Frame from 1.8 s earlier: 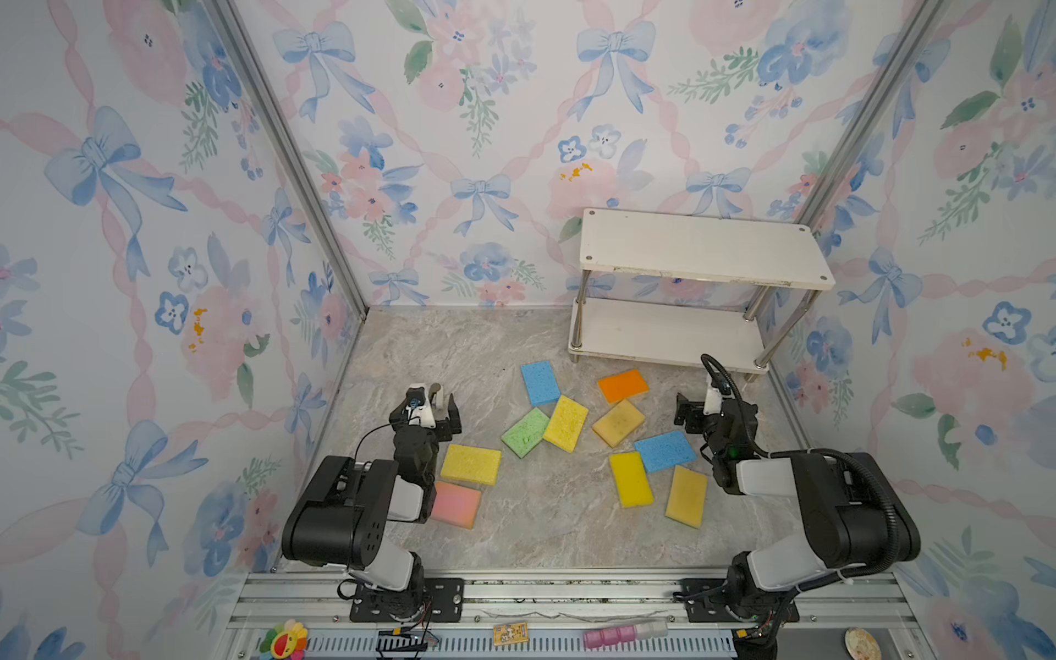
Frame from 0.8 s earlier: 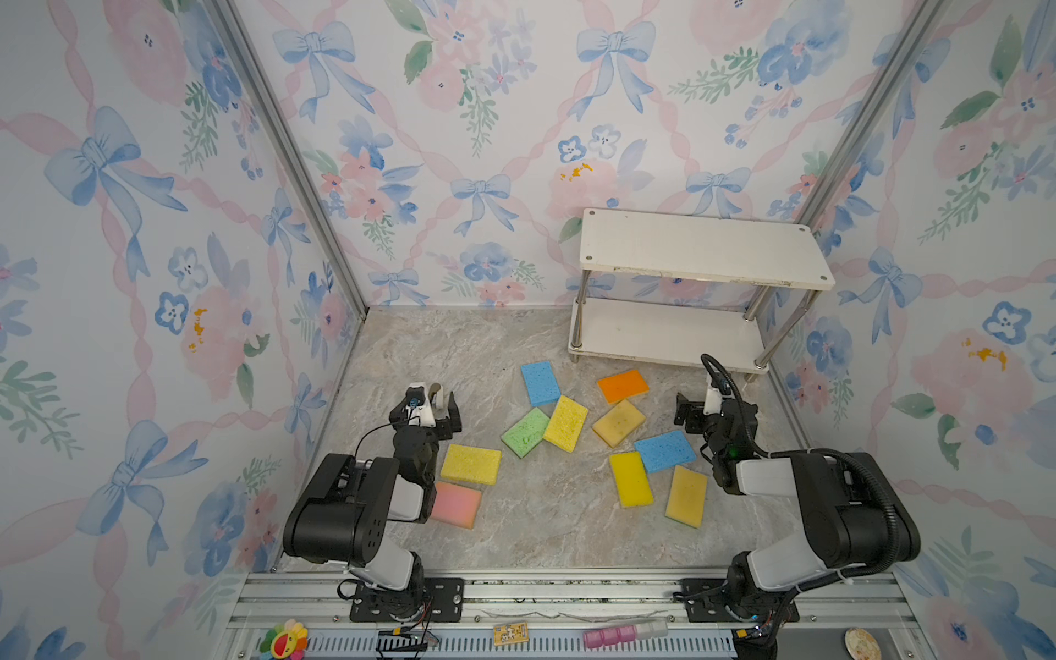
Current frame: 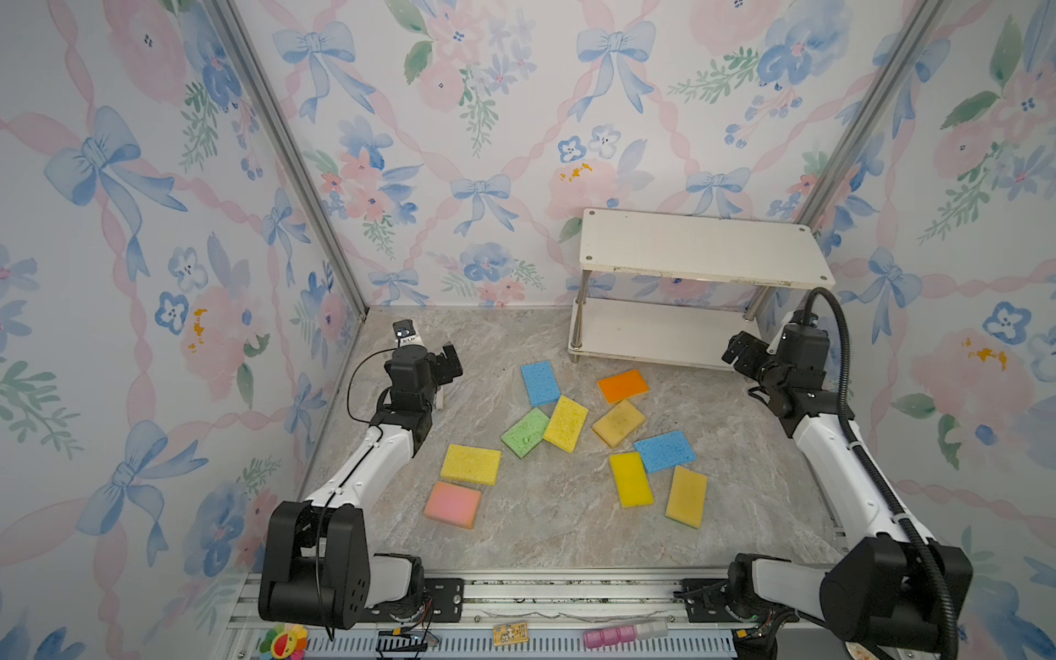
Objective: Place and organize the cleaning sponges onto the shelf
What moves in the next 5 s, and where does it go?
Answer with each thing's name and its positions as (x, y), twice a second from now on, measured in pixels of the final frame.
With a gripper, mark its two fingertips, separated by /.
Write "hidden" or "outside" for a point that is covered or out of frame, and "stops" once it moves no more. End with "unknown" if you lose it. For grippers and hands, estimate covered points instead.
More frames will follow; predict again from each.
white two-tier shelf: (688, 290) (688, 290) (688, 290) (688, 290) (688, 290) (668, 292) (634, 295) (609, 297) stops
robot's left gripper: (408, 355)/(451, 345) (467, 375)/(503, 371) (511, 356)/(545, 354) (558, 302)/(591, 307) (572, 296)/(602, 299) (559, 295)/(586, 293) (515, 304)/(543, 300) (440, 325)/(470, 316) (439, 310)/(467, 296) (477, 265)/(482, 247) (513, 258)/(517, 245)
robot's right gripper: (733, 340)/(773, 360) (719, 368)/(756, 391) (748, 342)/(785, 374) (797, 307)/(820, 350) (792, 301)/(813, 341) (783, 306)/(806, 345) (777, 312)/(799, 350) (761, 317)/(784, 354) (740, 283)/(759, 318) (729, 261)/(746, 296) (709, 257)/(728, 290)

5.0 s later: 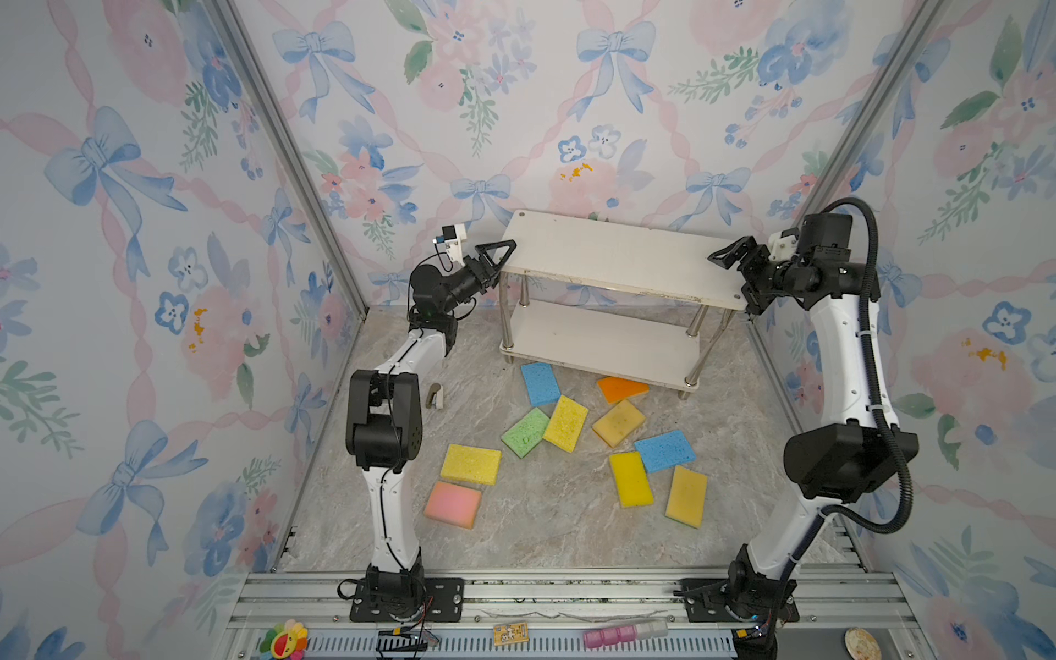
white two-tier shelf: (610, 299) (588, 308) (570, 315) (568, 310) stops
robot's left gripper: (513, 258)/(517, 245) (502, 277)/(509, 266) (467, 290)/(473, 280) (468, 283)/(474, 274) (467, 292)/(473, 280) (430, 309)/(437, 294) (454, 416)/(485, 401) (491, 445)/(525, 439) (494, 440)/(527, 434) (496, 433)/(529, 426) (498, 422)/(531, 417)
robot's right gripper: (709, 257)/(728, 290) (695, 259)/(719, 290) (659, 259)/(685, 285) (658, 255)/(683, 281) (657, 249)/(681, 275) (709, 276)/(735, 306) (662, 402)/(688, 426) (625, 426)/(646, 440) (622, 421)/(641, 434) (628, 422)/(644, 434) (633, 425)/(635, 426)

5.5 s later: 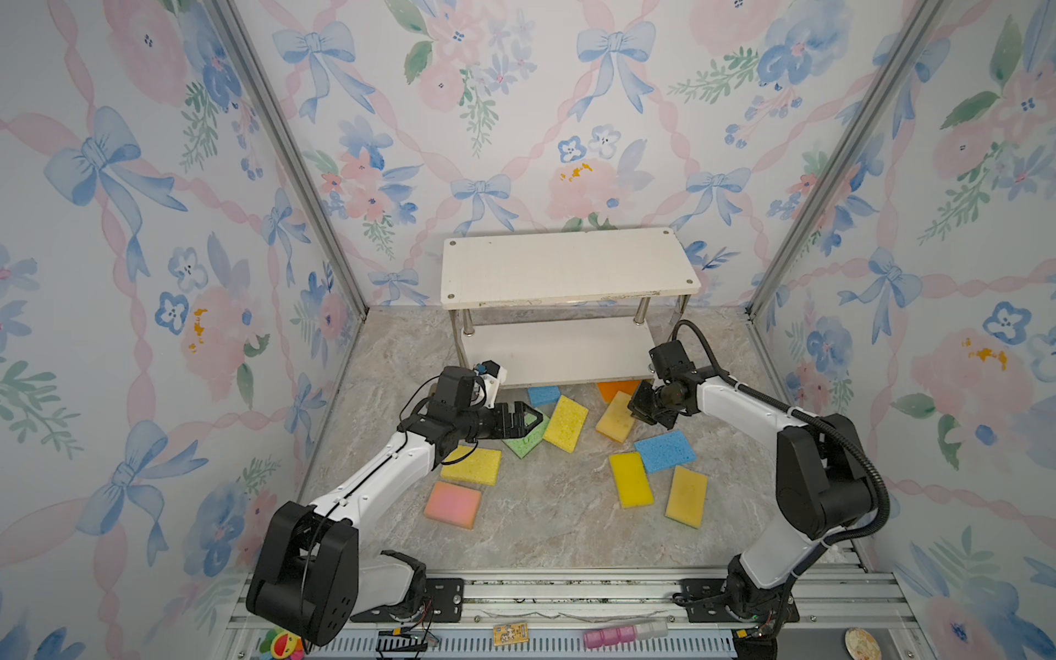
tan-yellow sponge: (619, 417) (601, 417) (569, 423) (563, 421) (558, 409) (554, 394) (551, 386) (550, 388) (554, 388) (559, 388) (529, 376)
robot's left gripper: (511, 420)/(542, 418) (537, 414)/(560, 411) (554, 416)/(566, 411) (559, 415)/(561, 413) (555, 404)/(556, 403) (547, 386)/(548, 385) (546, 384)/(546, 383) (546, 383)/(546, 382) (547, 384)/(548, 383) (536, 396)/(546, 382) (471, 448)/(490, 423)
robot's right gripper: (634, 414)/(634, 414) (613, 411)/(613, 411) (575, 415)/(576, 415) (572, 410)/(573, 410) (576, 399)/(595, 403) (579, 399)/(597, 412) (573, 395)/(585, 405) (568, 400)/(579, 408) (574, 405)/(575, 406) (581, 405)/(581, 405) (557, 402)/(557, 403)

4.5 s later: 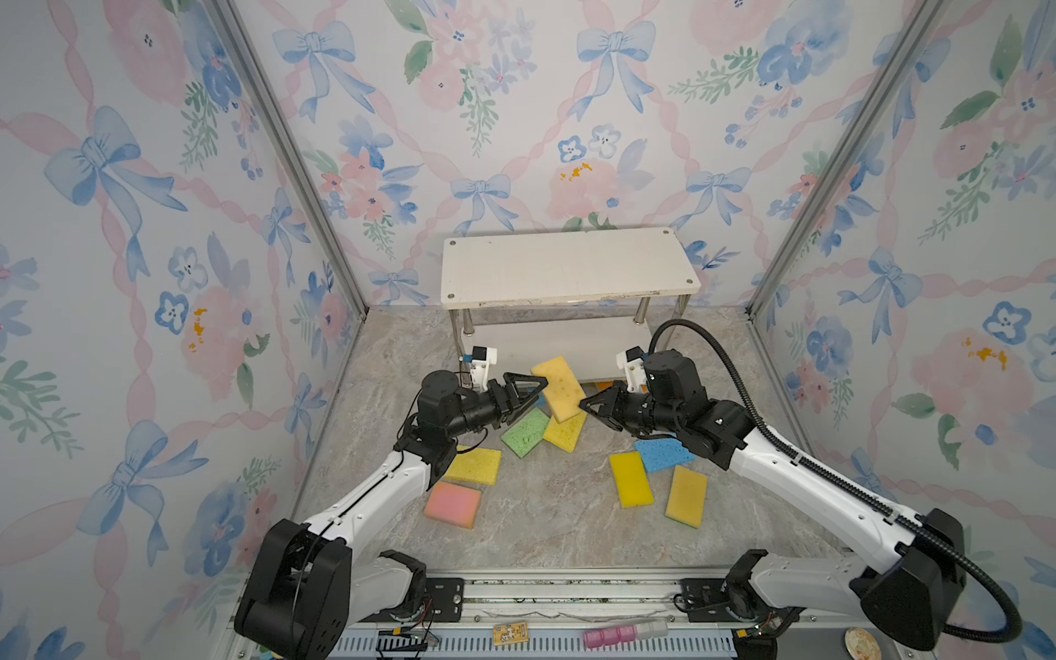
tan-yellow sponge: (559, 388) (529, 376) (500, 363) (489, 357) stops
robot's left gripper: (537, 396)/(546, 382) (471, 448)/(490, 423) (445, 451)/(466, 423) (439, 448)/(465, 423) (435, 446)/(464, 423) (432, 443)/(463, 420) (432, 443)/(463, 421) (432, 441)/(464, 421) (436, 440)/(468, 418) (467, 438)/(494, 415) (498, 436)/(525, 415)
robot's right gripper: (581, 405)/(581, 405) (557, 402)/(557, 403) (511, 380)/(511, 380) (498, 377)/(499, 377) (494, 378)/(494, 378) (491, 372)/(496, 382) (490, 366)/(498, 383) (512, 368)/(525, 385) (542, 371)/(560, 386) (586, 405)/(605, 419) (628, 393)/(640, 410)

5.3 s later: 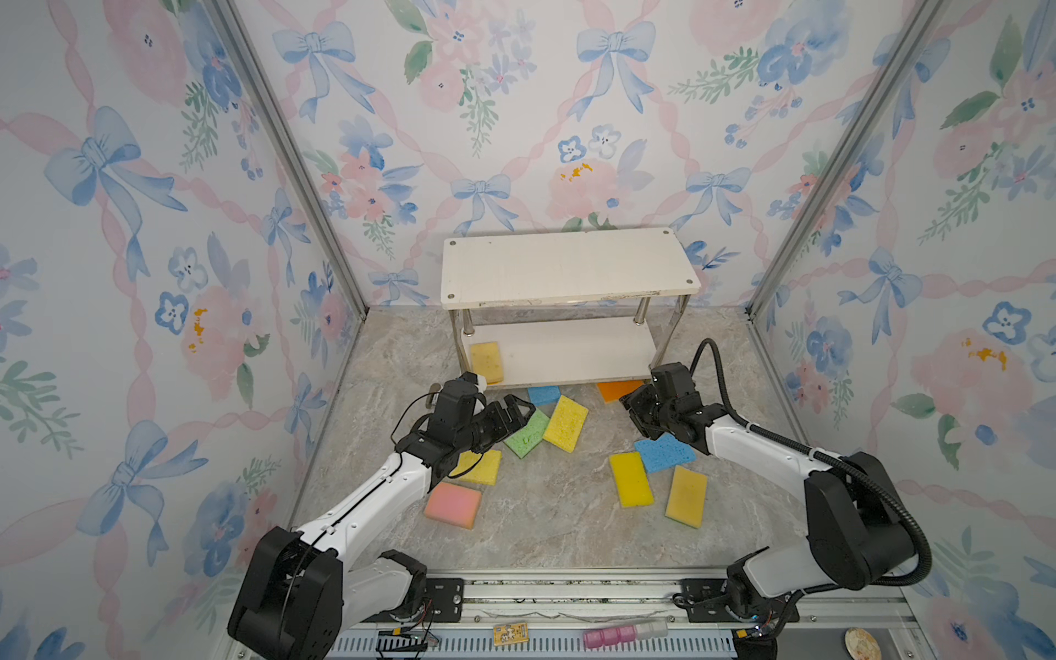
orange sponge: (622, 386) (622, 386) (622, 386) (622, 386) (622, 386) (622, 399) (614, 400) (577, 406) (558, 415) stops
robot's left gripper: (505, 427)/(534, 408) (504, 430)/(532, 411) (502, 435)/(532, 417) (498, 435)/(529, 416) (495, 434)/(525, 415) (494, 434)/(525, 415) (524, 426)/(550, 408) (541, 410)/(557, 391) (543, 408)/(553, 394) (545, 410)/(548, 407) (542, 407)/(544, 404)
robot's right gripper: (621, 399)/(631, 415) (613, 399)/(621, 415) (609, 394)/(616, 409) (608, 392)/(614, 403) (610, 394)/(612, 398) (616, 408)/(617, 408) (622, 422)/(623, 423) (591, 422)/(591, 422) (573, 432)/(573, 432) (569, 430)/(572, 430) (570, 427)/(584, 435)

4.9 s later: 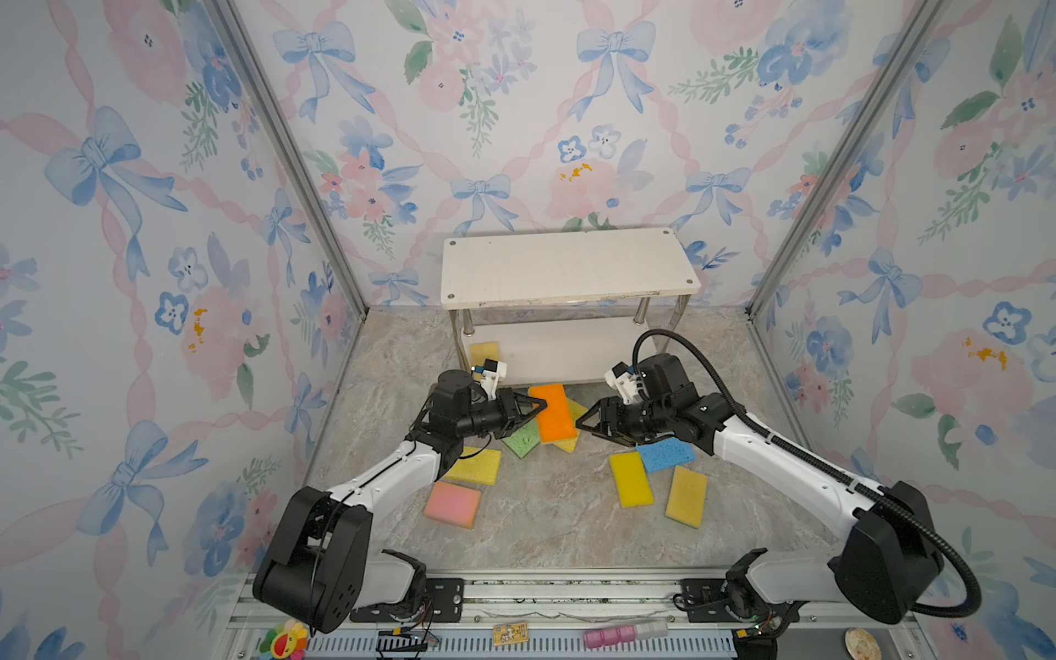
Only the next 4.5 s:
orange sponge: (553, 413) (546, 411) (545, 412) (542, 401) (538, 381) (531, 361) (518, 351) (515, 353) (516, 358) (516, 362)
robot's left gripper: (544, 408)/(546, 405) (539, 406)/(541, 404) (538, 407)/(540, 404) (522, 410)/(531, 395) (481, 435)/(498, 414) (473, 449)/(492, 427) stops
robot's right gripper: (576, 425)/(591, 432) (562, 426)/(570, 431) (562, 431)/(566, 434) (568, 428)/(568, 428) (557, 405)/(558, 405) (546, 378)/(546, 378) (534, 368)/(535, 368) (532, 368)/(532, 368) (528, 373)/(537, 376) (529, 377)/(541, 383)

